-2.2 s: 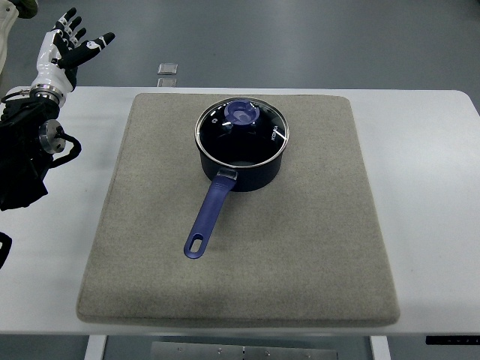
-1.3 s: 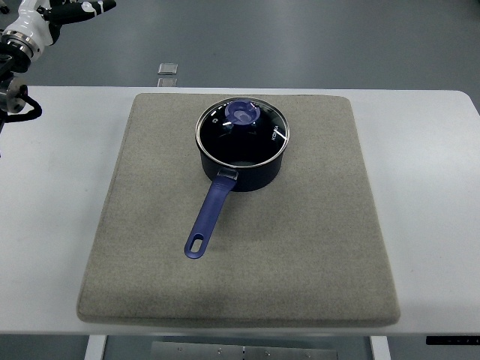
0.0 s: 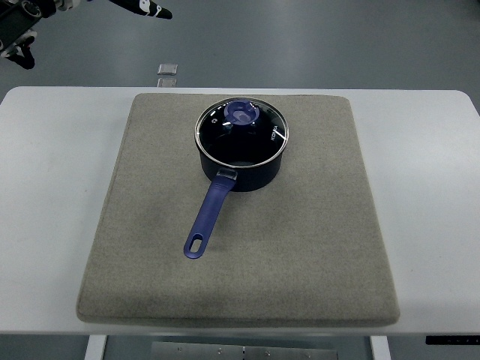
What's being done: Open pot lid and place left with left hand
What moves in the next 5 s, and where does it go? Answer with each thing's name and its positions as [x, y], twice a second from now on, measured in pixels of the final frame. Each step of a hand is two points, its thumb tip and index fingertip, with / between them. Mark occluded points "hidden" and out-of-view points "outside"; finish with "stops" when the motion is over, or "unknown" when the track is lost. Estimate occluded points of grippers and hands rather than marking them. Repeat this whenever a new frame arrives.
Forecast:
left robot hand: [171, 16]/[184, 0] [182, 55]/[215, 18] [192, 88]/[241, 36] [198, 99]/[251, 59] [204, 110]/[261, 81] [209, 117]/[269, 98] [212, 119]/[273, 103] [212, 123]/[272, 106] [215, 128]/[271, 112] [217, 129]/[270, 113] [219, 130]/[272, 114]

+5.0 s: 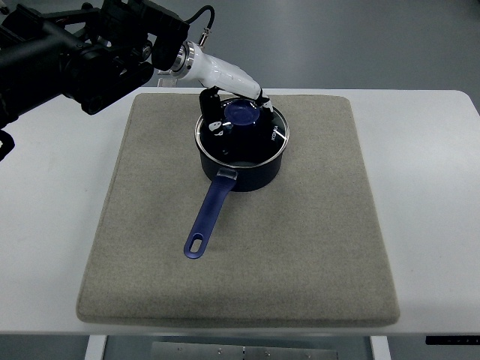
glass pot lid with blue knob: [241, 132] [242, 132] [242, 133] [242, 133] [243, 132] [243, 131] [245, 128] [234, 108] [206, 103] [171, 114] [136, 125]
left robot hand: [219, 130]/[271, 114] [222, 126]/[276, 111] [226, 123]/[280, 108] [228, 126]/[274, 112] [229, 127]/[267, 115] [231, 125]/[267, 114] [233, 123]/[269, 111] [227, 106]/[255, 95] [202, 102]/[224, 92] [167, 114]/[189, 105] [133, 125]/[155, 117]

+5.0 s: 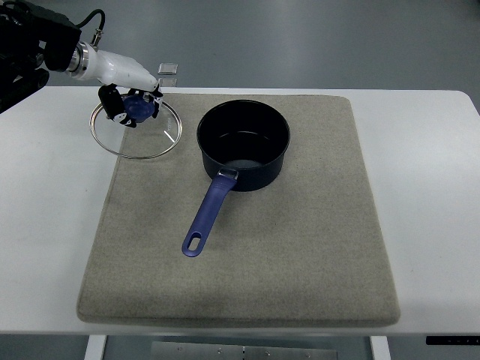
glass pot lid with blue knob: [136, 125] [151, 138] [154, 145] [155, 154] [157, 155] stops
left robot hand: [133, 125]/[155, 117] [146, 138]/[167, 128] [148, 145]/[169, 133] [149, 155]/[169, 143] [150, 157]/[173, 143] [151, 158]/[179, 142] [146, 148]/[176, 130] [152, 36]/[158, 1] [138, 19]/[126, 0] [126, 17]/[102, 0] [115, 16]/[81, 0]

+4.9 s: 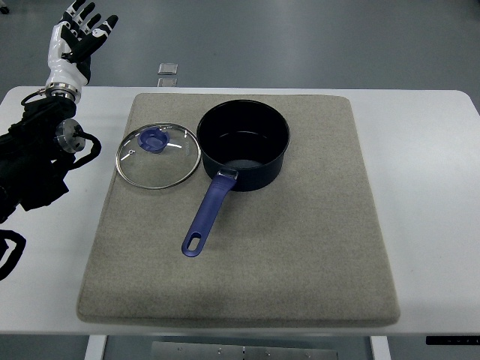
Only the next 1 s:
left robot hand: [116, 16]/[83, 0] [107, 15]/[73, 0] [109, 15]/[67, 0]

